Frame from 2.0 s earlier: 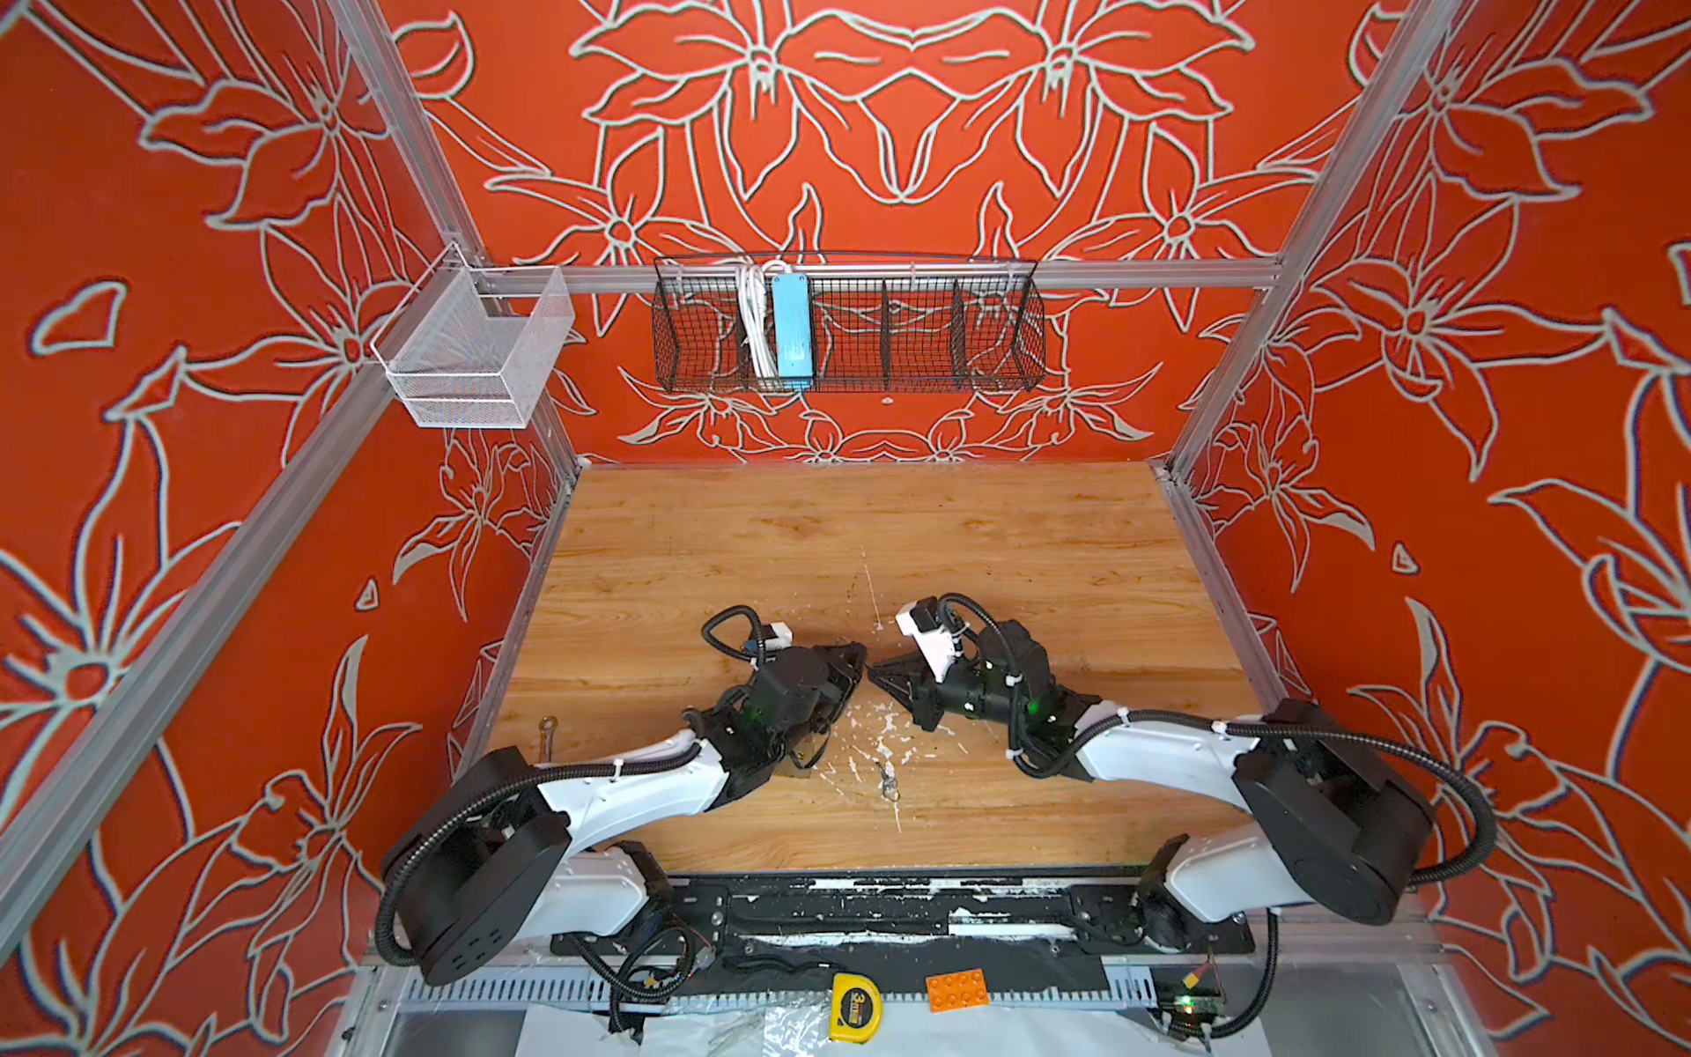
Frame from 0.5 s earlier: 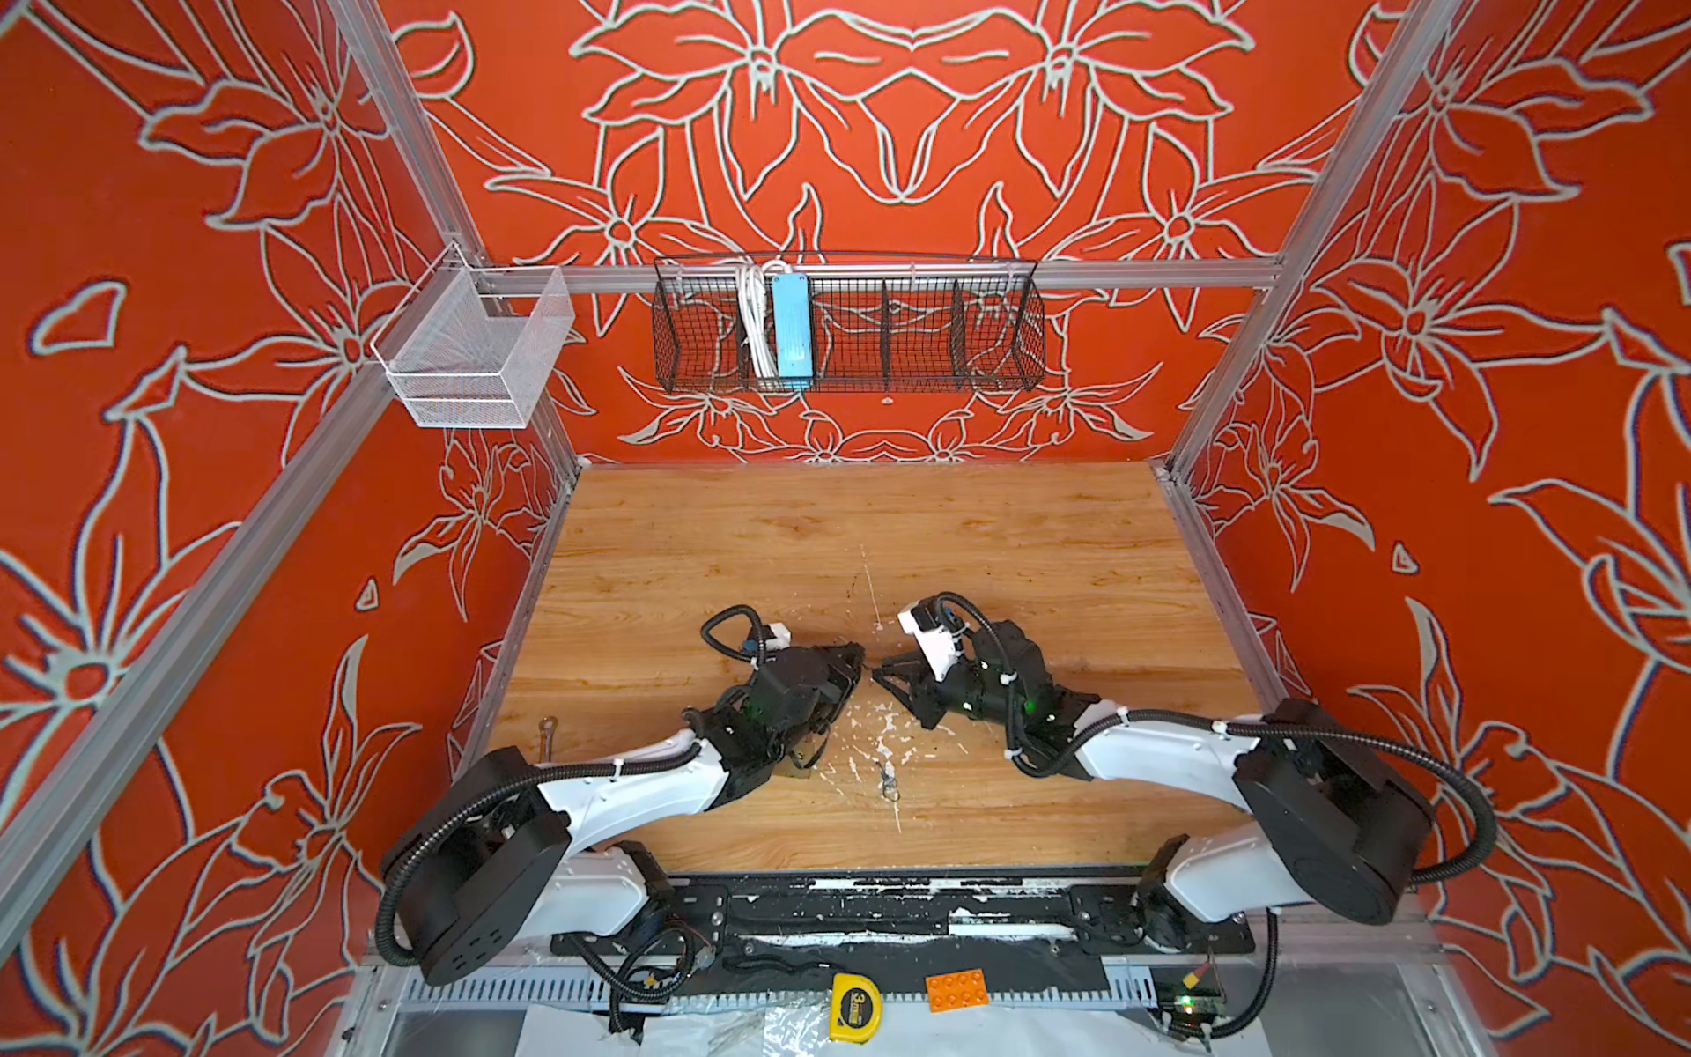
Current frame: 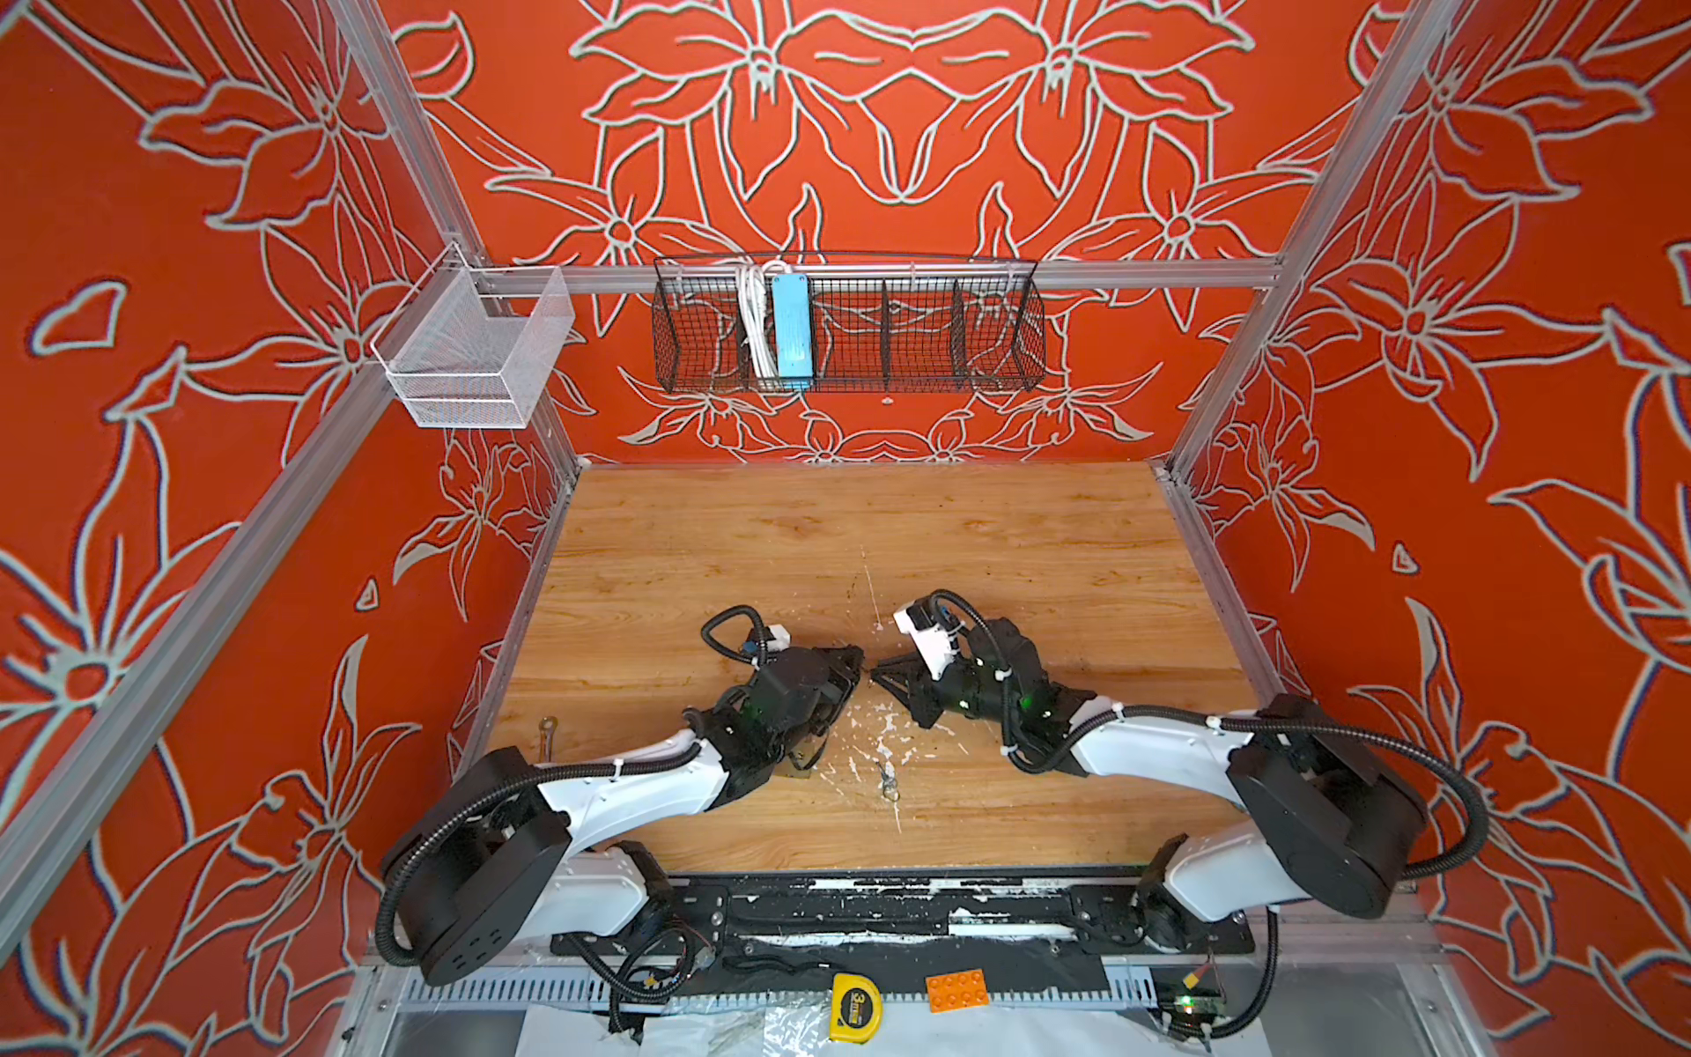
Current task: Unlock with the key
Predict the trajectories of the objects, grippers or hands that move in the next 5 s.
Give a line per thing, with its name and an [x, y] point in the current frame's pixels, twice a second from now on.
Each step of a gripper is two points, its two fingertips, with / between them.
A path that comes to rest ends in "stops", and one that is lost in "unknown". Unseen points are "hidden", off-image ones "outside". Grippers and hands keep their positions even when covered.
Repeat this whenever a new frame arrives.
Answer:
small black padlock: [859, 661] [859, 661] [861, 658] [866, 661] [878, 660] [897, 655] [929, 655] [933, 649] [928, 647] stops
robot's left gripper: [850, 665]/[858, 651] [849, 665]/[857, 650] [853, 663]/[862, 649] [853, 667]/[861, 653] [874, 668]/[880, 656] [898, 667]/[906, 654] [925, 669]/[935, 659] [931, 665]/[941, 657] [936, 651]/[943, 648] [911, 672]/[923, 671] [909, 661]/[925, 668]
robot's right gripper: [871, 675]/[877, 669] [869, 673]/[870, 672] [872, 671]/[873, 671] [872, 676]/[873, 675] [890, 676]/[891, 675] [911, 672]/[912, 671] [935, 668]/[936, 668] [941, 668]/[943, 668] [943, 659]/[945, 658] [949, 635]/[973, 623] [940, 638]/[962, 624]

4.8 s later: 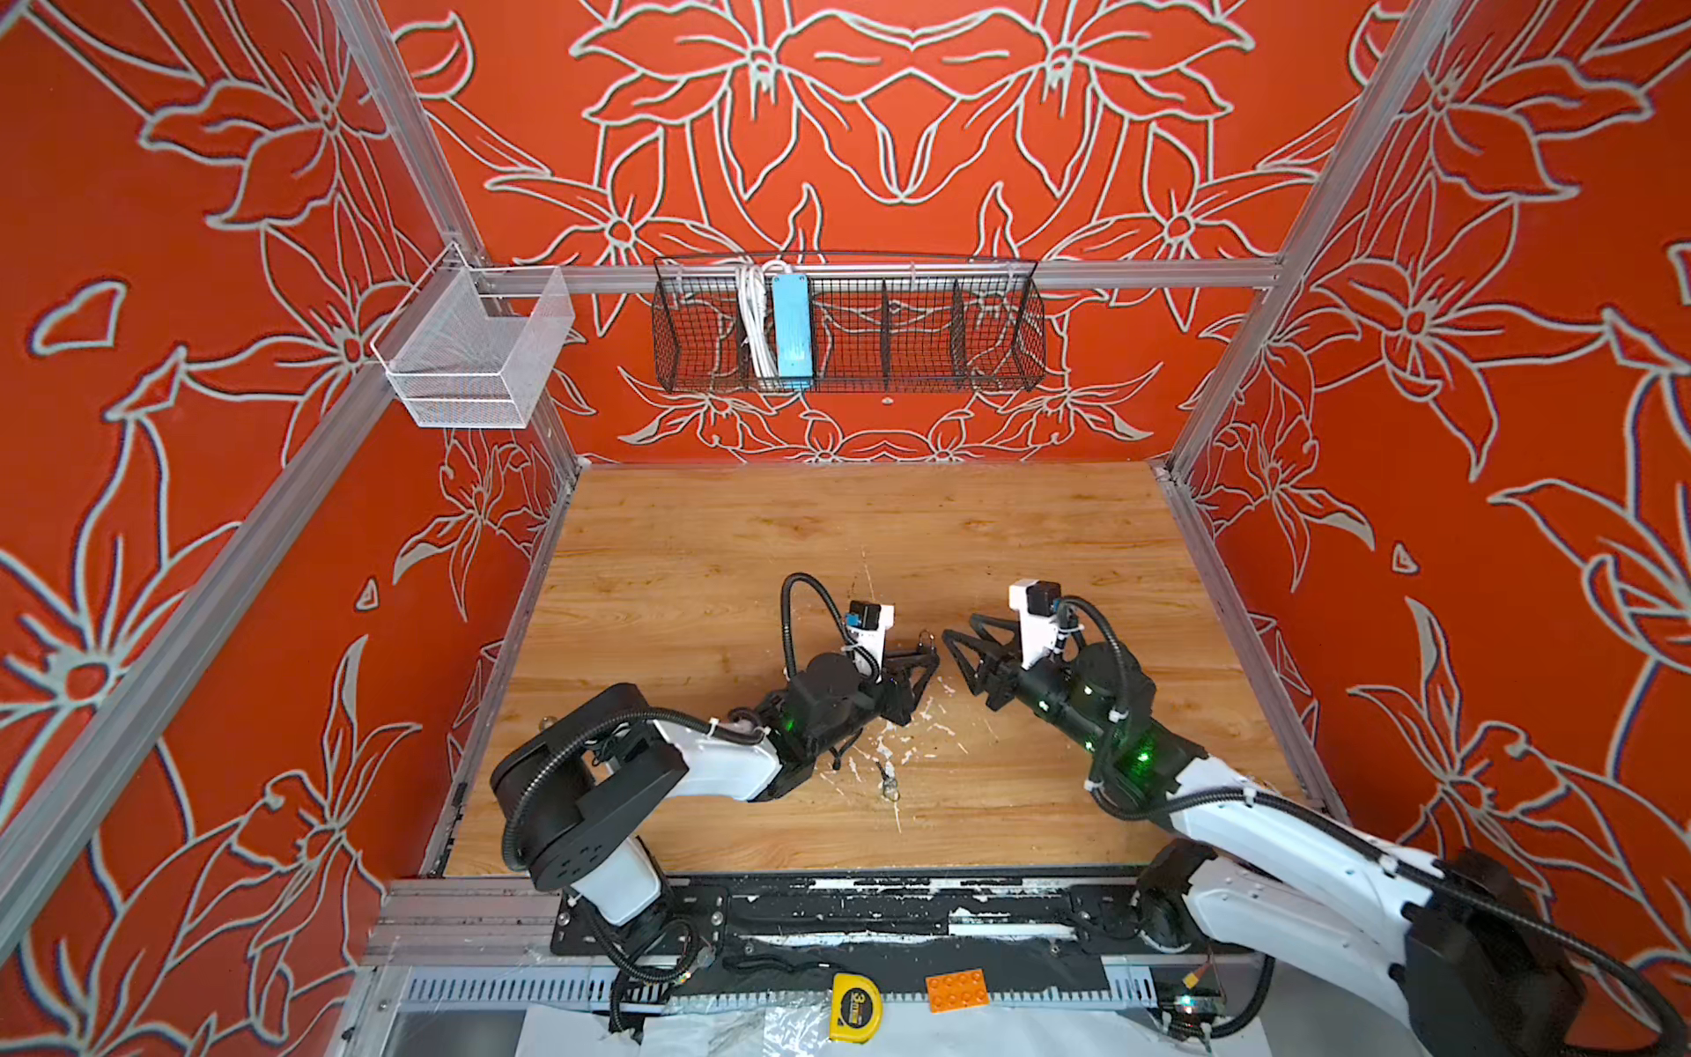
small black padlock: [925, 653] [916, 664] [912, 660] [910, 656] [922, 649] [921, 659] [911, 675] stops
robot's left gripper: [919, 653]/[934, 658] [906, 668]/[923, 678] [903, 660]/[920, 670] [896, 657]/[914, 666] [894, 647]/[937, 680] [885, 649]/[908, 701] [891, 671]/[903, 711] [900, 681]/[905, 698] stops
robot's right gripper: [946, 633]/[971, 619] [923, 642]/[939, 630] [909, 647]/[919, 640] [906, 643]/[908, 642] [925, 637]/[927, 635] [928, 645]/[929, 643] [921, 662]/[921, 660] stops

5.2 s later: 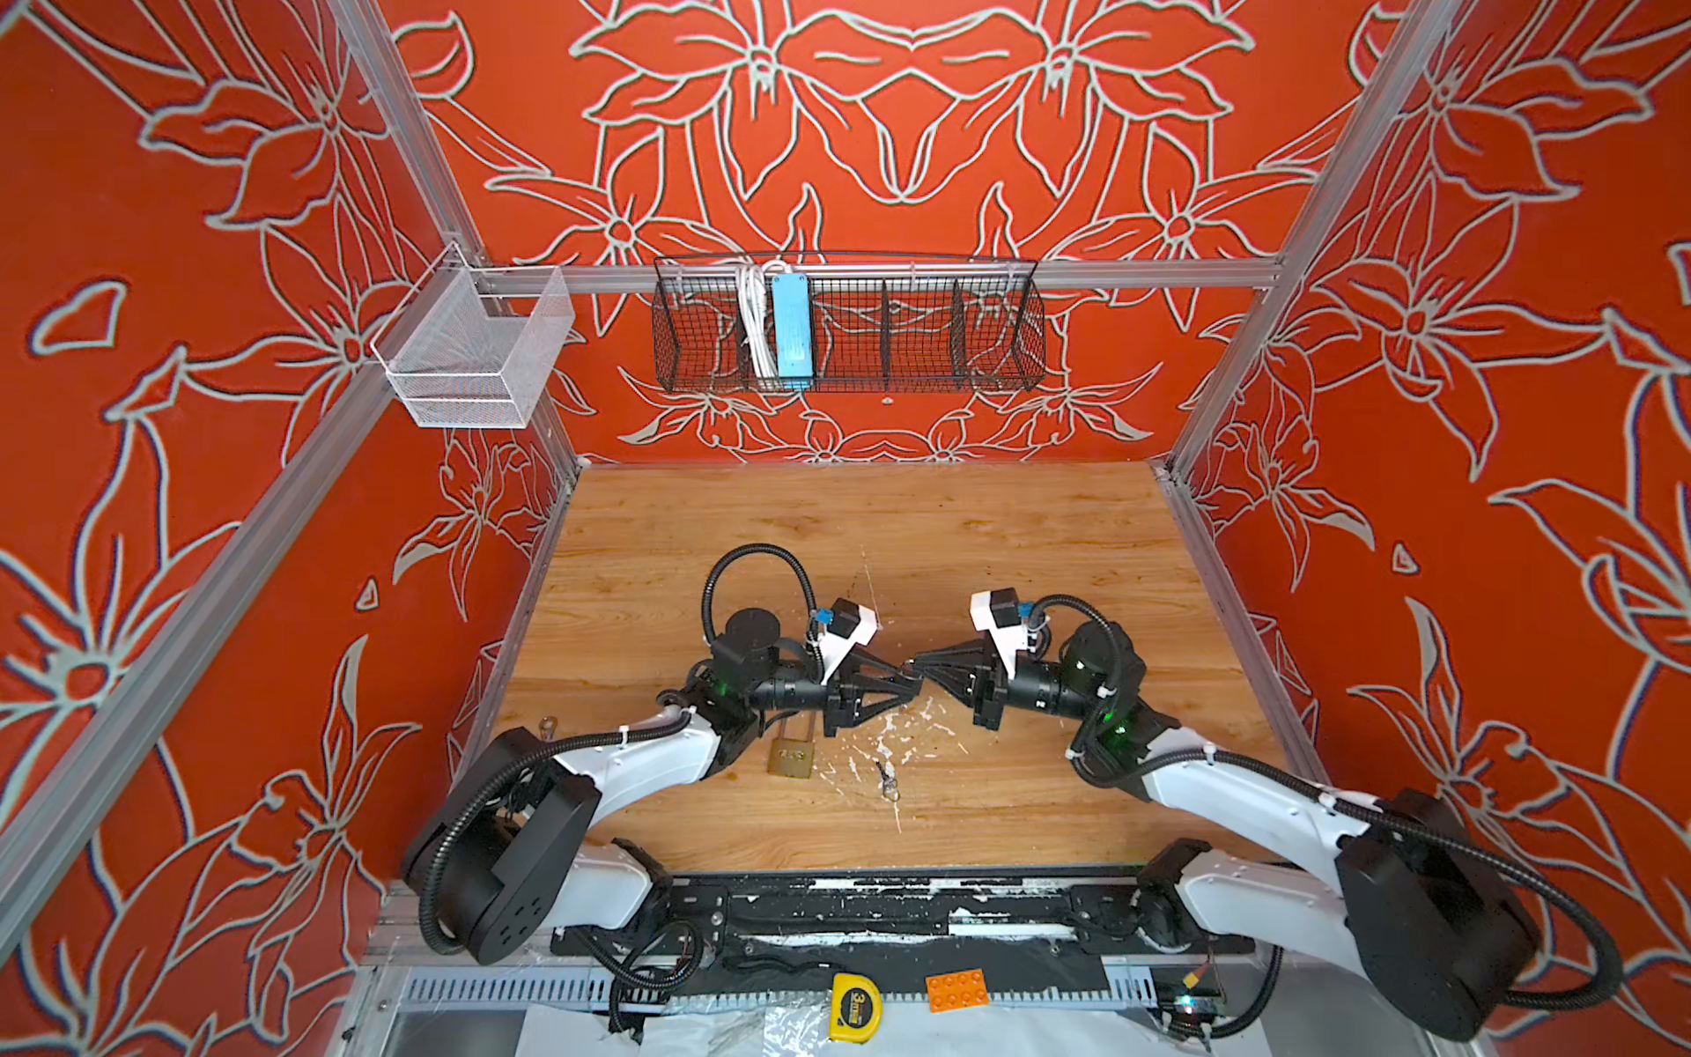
small black padlock: [909, 682] [909, 684] [896, 650] [860, 623] [852, 623] [857, 622] [874, 632] [882, 637] stops
robot's left gripper: [908, 680]/[911, 697] [908, 684]/[909, 691] [892, 657]/[895, 661] [851, 619]/[856, 618] [856, 633]/[860, 629] [848, 629]/[852, 626] [873, 639]/[877, 636] [885, 645]/[889, 642] stops
robot's right gripper: [915, 662]/[916, 660] [915, 662]/[916, 660] [929, 641]/[964, 612] [914, 665]/[950, 634] [900, 682]/[934, 645] [912, 665]/[948, 631] [879, 696]/[903, 664] [896, 675]/[916, 654] stops

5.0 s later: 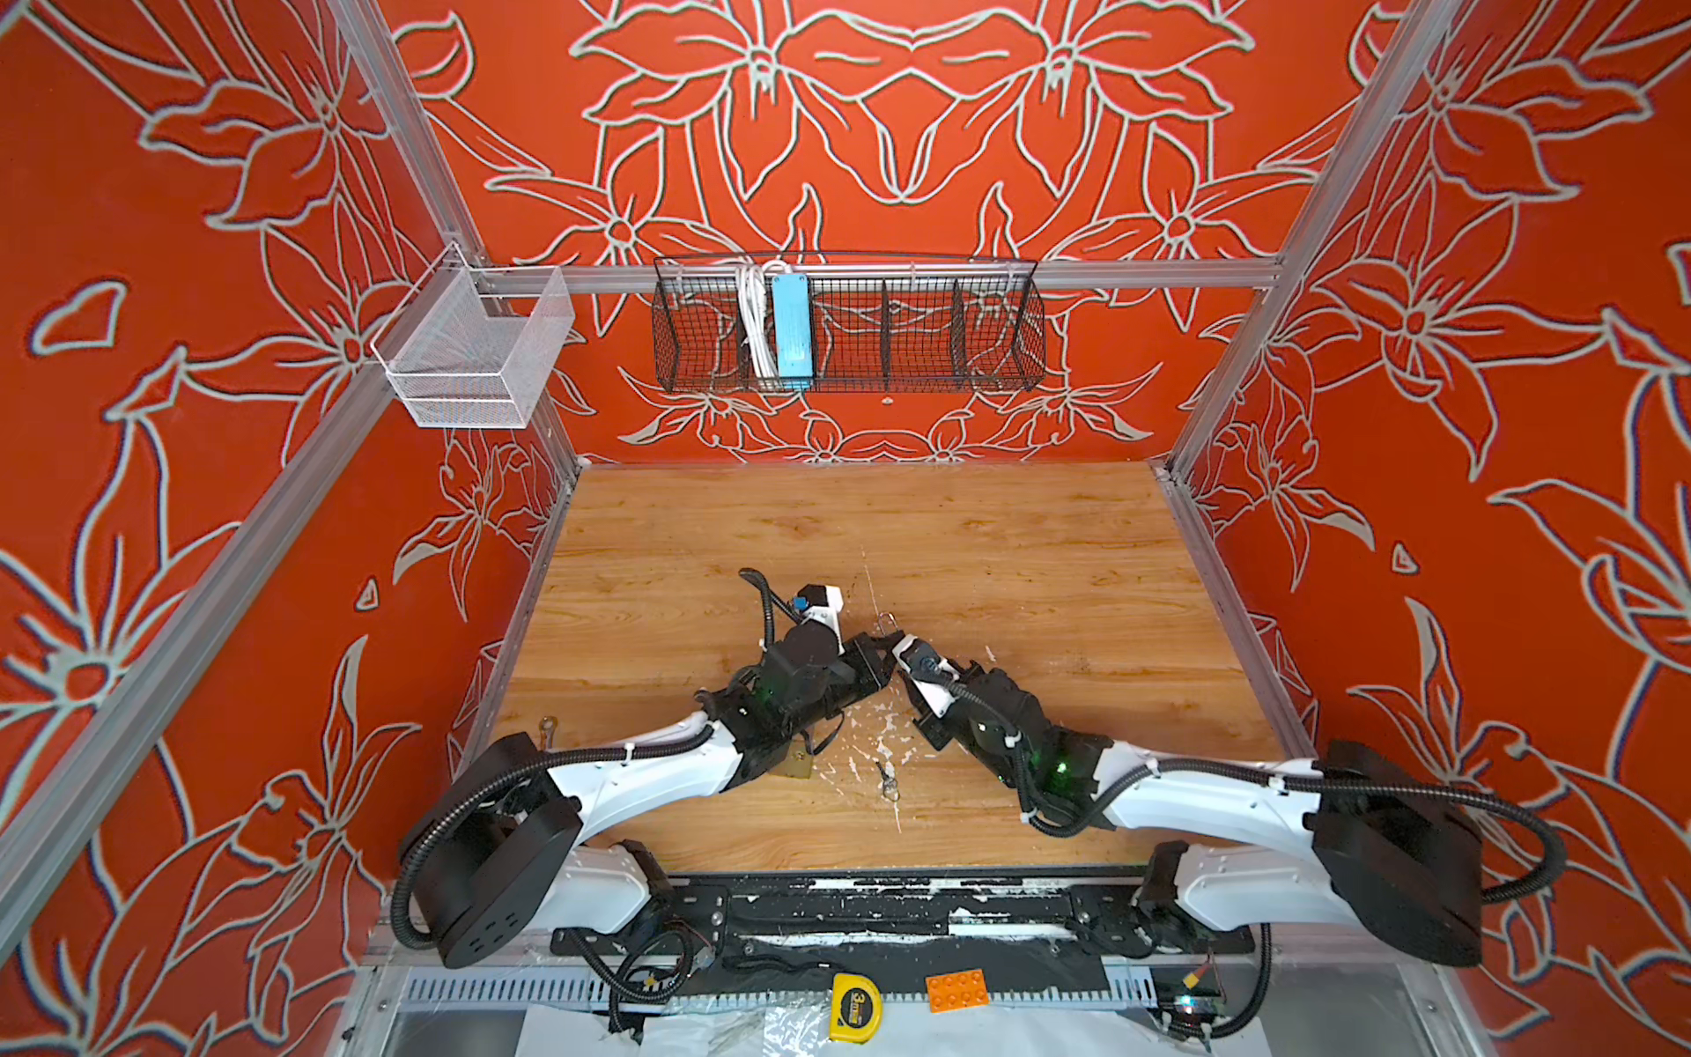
small black padlock: [888, 639] [888, 642] [883, 641] [890, 647] [914, 666] [918, 671] [916, 668] [908, 674] [912, 692] [912, 698] [914, 706]
robot's left gripper: [896, 646]/[901, 643] [897, 652]/[902, 649] [895, 645]/[900, 643] [891, 642]/[896, 643] [909, 673]/[913, 678] [920, 681]/[924, 687] [919, 674]/[924, 679] [896, 666]/[901, 671] [907, 709]/[908, 716] stops
robot's right gripper: [900, 672]/[915, 657] [898, 669]/[919, 649] [906, 657]/[907, 656] [943, 639]/[983, 617] [932, 657]/[963, 630] [922, 650]/[945, 630] [920, 646]/[933, 637] [955, 635]/[996, 617] [933, 656]/[960, 630] [932, 673]/[949, 645] [925, 686]/[938, 658]

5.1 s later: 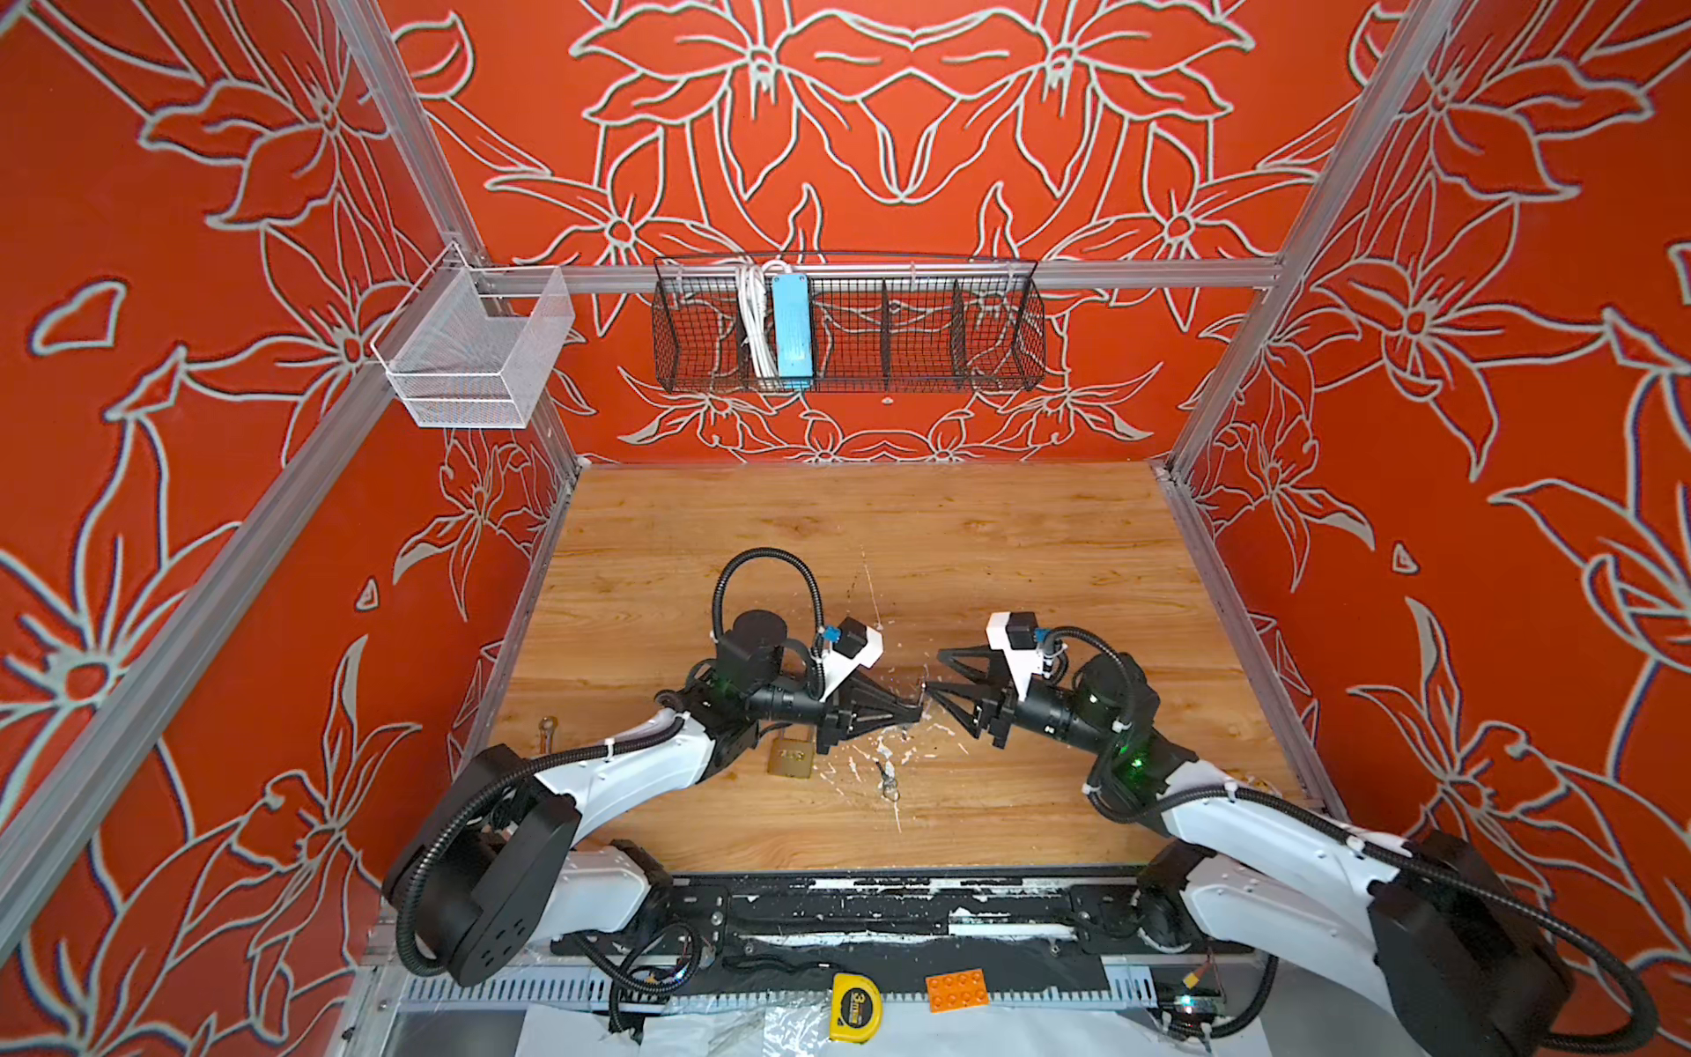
small black padlock: [914, 708] [914, 710] [914, 711] [914, 698] [891, 663] [869, 636] [899, 606] [933, 573] [914, 558] [890, 550] [890, 552]
robot's left gripper: [906, 710]/[906, 716] [908, 713]/[908, 720] [907, 712]/[907, 719] [908, 708]/[909, 714] [893, 671]/[897, 676] [863, 640]/[868, 645] [907, 648]/[911, 651] [931, 581]/[936, 581] [915, 560]/[919, 559] [891, 552]/[896, 550] [860, 558]/[877, 551]
robot's right gripper: [926, 685]/[939, 656] [921, 686]/[933, 657] [910, 694]/[917, 665] [914, 677]/[928, 652] [934, 653]/[959, 634] [951, 662]/[995, 627] [918, 683]/[958, 639] [963, 651]/[1021, 619] [963, 653]/[1021, 622] stops

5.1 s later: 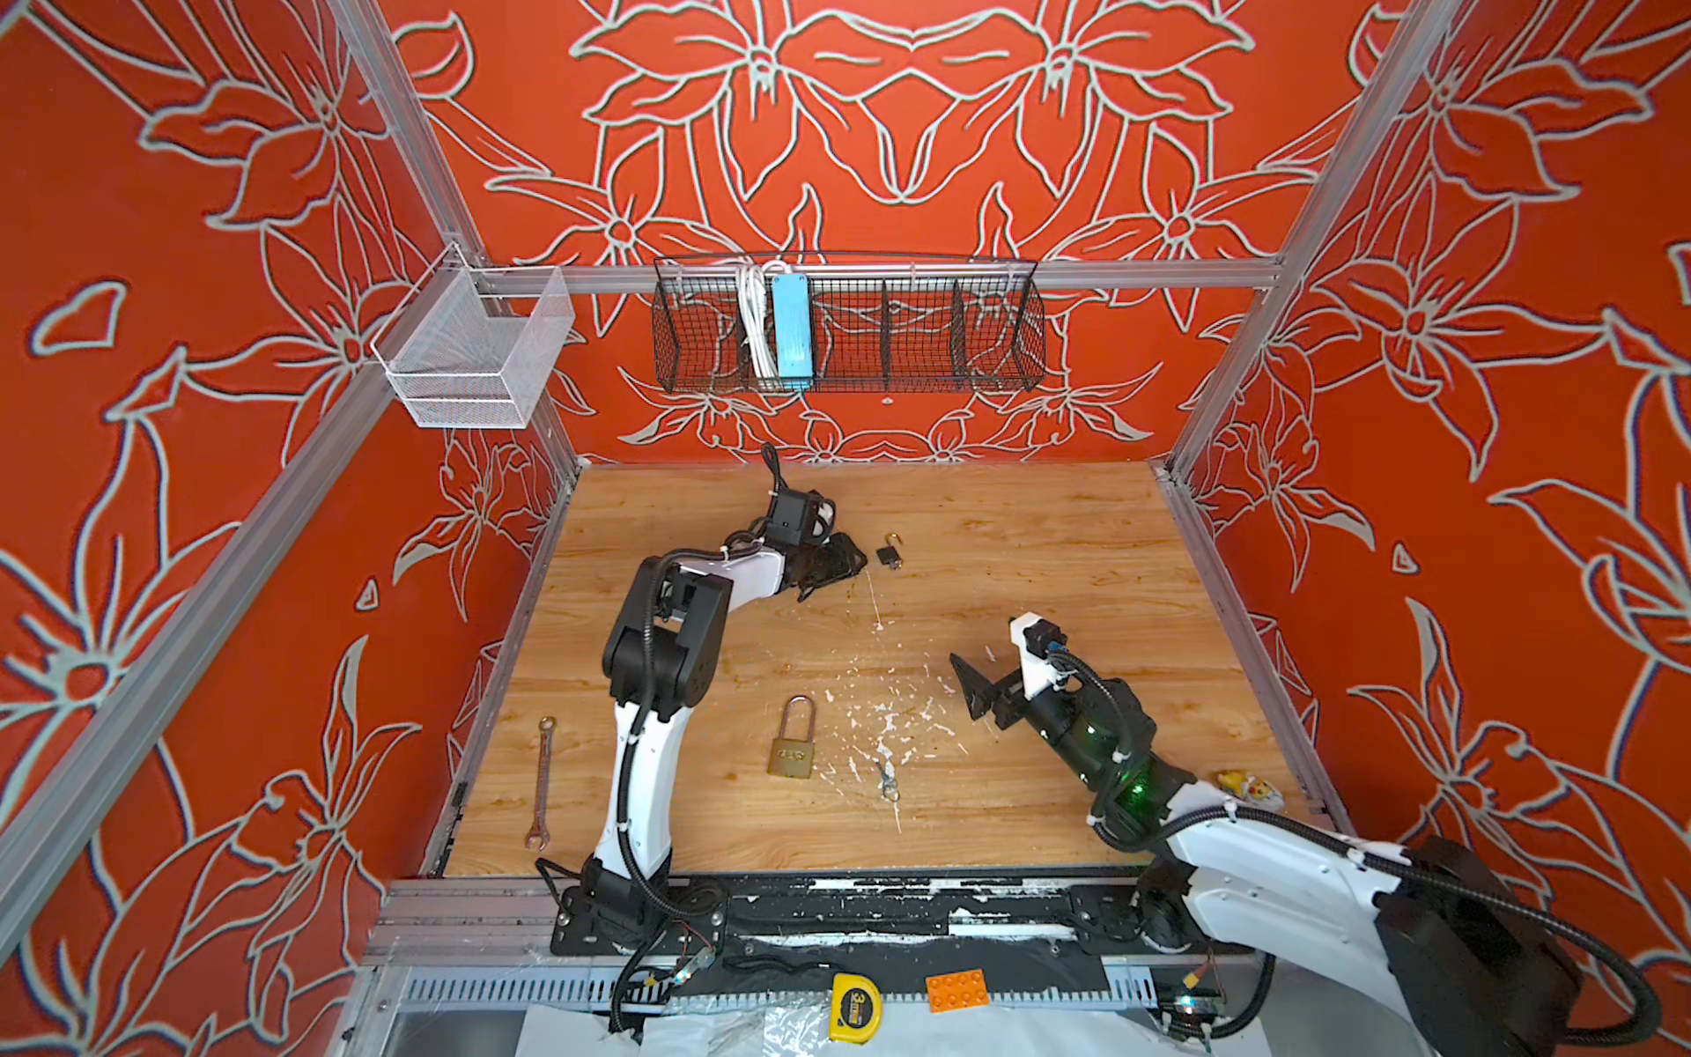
robot's left gripper: [848, 564]/[867, 557] [816, 583]/[872, 604] [792, 616]/[842, 629] [718, 636]/[777, 634] [706, 638]/[767, 631] [704, 638]/[764, 629] [703, 640]/[762, 630] [708, 642]/[767, 632] [720, 642]/[778, 634] [763, 646]/[818, 646] [819, 645]/[861, 657]
robot's right gripper: [952, 656]/[1007, 622] [937, 642]/[992, 613] [898, 742]/[930, 702] [875, 780]/[893, 741] [886, 796]/[906, 759] [878, 811]/[894, 775] [878, 801]/[887, 781] [897, 769]/[898, 768] [911, 761]/[912, 759] [927, 704]/[928, 703] [925, 667]/[927, 666]

